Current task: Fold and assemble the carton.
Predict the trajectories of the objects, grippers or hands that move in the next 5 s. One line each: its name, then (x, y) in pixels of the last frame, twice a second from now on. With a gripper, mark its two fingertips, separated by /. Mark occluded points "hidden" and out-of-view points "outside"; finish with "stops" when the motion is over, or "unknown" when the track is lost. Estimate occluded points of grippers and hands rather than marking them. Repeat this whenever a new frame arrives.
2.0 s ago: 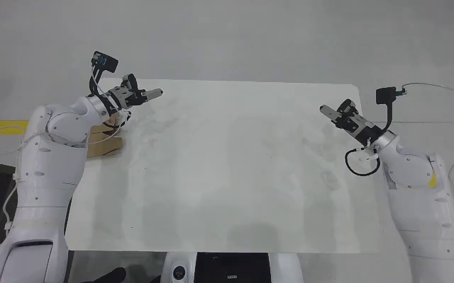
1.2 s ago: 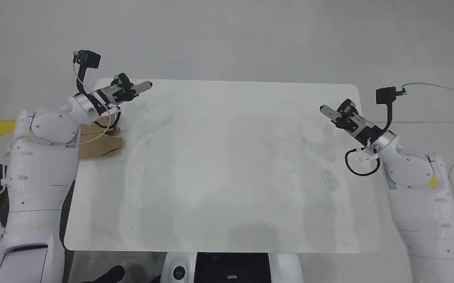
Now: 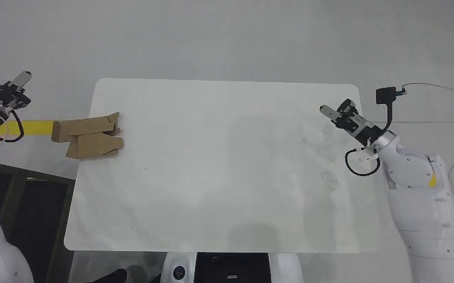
brown cardboard carton: (90, 135) (90, 135) (90, 135) (93, 135) (92, 123) (99, 99) (124, 83) (162, 84) (188, 101) (207, 125) (210, 135)
robot's left gripper: (20, 96)/(26, 73) (13, 121)/(29, 95) (38, 142)/(58, 118) (62, 139)/(74, 119) (68, 115)/(68, 115) (64, 79)/(64, 78) (94, 52)/(94, 51) (143, 51)/(143, 51) (179, 66)/(179, 66) (202, 88)/(202, 88) (212, 105)/(212, 105)
robot's right gripper: (321, 109)/(337, 103) (320, 109)/(337, 103) (320, 109)/(337, 103) (320, 109)/(337, 103) (321, 109)/(337, 103) (320, 109)/(337, 103) (320, 109)/(337, 103) (320, 109)/(337, 103) (320, 110)/(336, 104) (285, 126)/(290, 117) (257, 146)/(249, 139)

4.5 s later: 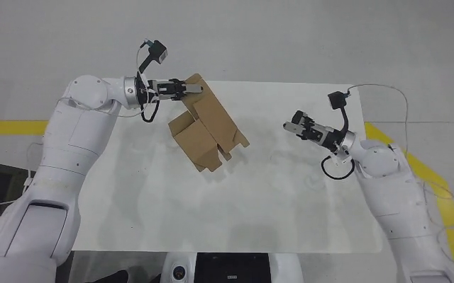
brown cardboard carton: (207, 125) (210, 135) (212, 145) (213, 147) (224, 132) (232, 117) (233, 111) (232, 109) (230, 109) (226, 111) (229, 127)
robot's left gripper: (202, 88)/(202, 88) (212, 105)/(212, 105) (217, 109)/(217, 109) (218, 111)/(218, 111) (200, 92)/(196, 85) (198, 103)/(197, 99) (205, 116)/(208, 114) (214, 124)/(218, 124) (219, 125)/(219, 125) (210, 124)/(211, 124) (208, 147)/(208, 146)
robot's right gripper: (285, 126)/(290, 117) (257, 146)/(249, 139) (235, 159)/(231, 154) (227, 160)/(227, 160) (233, 151)/(233, 151) (245, 128)/(245, 128) (242, 125)/(242, 125) (243, 123)/(243, 123) (244, 123)/(244, 123) (258, 124)/(255, 126) (270, 134)/(265, 134)

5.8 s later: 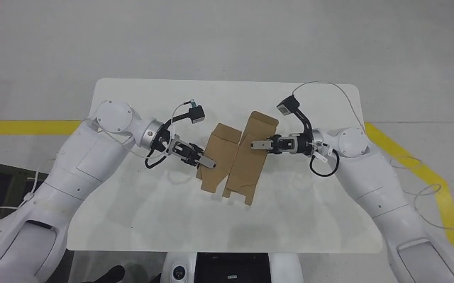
brown cardboard carton: (237, 156) (237, 154) (238, 145) (238, 134) (239, 122) (239, 122) (226, 124) (228, 151) (231, 162) stops
robot's left gripper: (215, 166)/(215, 166) (213, 160)/(213, 160) (204, 135)/(202, 125) (209, 129)/(211, 115) (215, 125)/(217, 117) (217, 122)/(217, 122) (204, 121)/(204, 121) (209, 145)/(209, 145) (211, 156)/(211, 156) stops
robot's right gripper: (254, 146)/(248, 145) (247, 148)/(247, 148) (257, 126)/(257, 126) (250, 119)/(250, 119) (249, 120)/(248, 120) (252, 119)/(248, 123) (280, 127)/(271, 129) (277, 137)/(270, 138) (270, 151)/(261, 152) (261, 161)/(253, 160) (254, 162)/(250, 161)

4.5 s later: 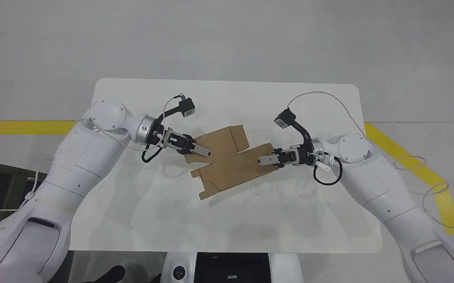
brown cardboard carton: (230, 161) (229, 160) (229, 159) (234, 151) (235, 144) (233, 141) stops
robot's left gripper: (210, 154)/(210, 154) (210, 153)/(210, 153) (208, 153)/(209, 152) (204, 149)/(206, 146) (197, 139)/(195, 123) (200, 135)/(193, 112) (206, 129)/(201, 107) (204, 127)/(203, 106) (208, 125)/(209, 115) (208, 128)/(209, 124) (209, 128)/(209, 128)
robot's right gripper: (261, 161)/(253, 160) (254, 162)/(250, 161) (247, 163)/(247, 163) (252, 156)/(252, 156) (256, 148)/(256, 148) (255, 147)/(255, 147) stops

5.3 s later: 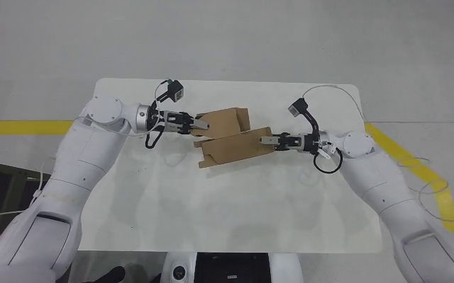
brown cardboard carton: (230, 138) (223, 146) (223, 150) (225, 153) (229, 153) (230, 150) (229, 149) (230, 150) (230, 153) (226, 155) (226, 152)
robot's left gripper: (209, 126)/(209, 126) (211, 135)/(211, 135) (212, 140)/(212, 140) (212, 142)/(212, 142) (213, 144)/(213, 144) (212, 144)/(212, 144) (212, 145)/(212, 145) (212, 145)/(212, 144) (208, 143)/(201, 128) (211, 146)/(200, 130) (214, 149)/(210, 143)
robot's right gripper: (261, 140)/(259, 142) (276, 134)/(260, 134) (260, 142)/(244, 143) (256, 141)/(237, 147) (247, 140)/(231, 147) (239, 139)/(232, 143) (227, 141)/(225, 143) (225, 144)/(225, 144) (223, 147)/(223, 147) (217, 149)/(217, 149) (217, 147)/(217, 147)

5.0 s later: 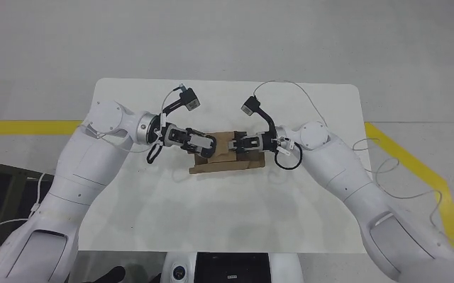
brown cardboard carton: (226, 152) (226, 150) (226, 157) (221, 166) (224, 161) (237, 144) (239, 137) (236, 134) (233, 129) (228, 126) (231, 123)
robot's left gripper: (214, 149)/(210, 143) (212, 144)/(207, 135) (202, 134)/(198, 123) (204, 137)/(198, 126) (206, 137)/(201, 128) (201, 132)/(198, 125) (201, 132)/(198, 124) (209, 140)/(207, 131) (212, 145)/(208, 132) (215, 149)/(213, 137) (214, 155)/(210, 142)
robot's right gripper: (217, 147)/(217, 147) (218, 144)/(218, 144) (219, 153)/(219, 153) (215, 160)/(215, 160) (217, 155)/(217, 155) (235, 134)/(235, 134) (234, 134)/(234, 134) (229, 129)/(229, 129) (227, 121)/(227, 121) (223, 119)/(223, 119) (226, 113)/(226, 113)

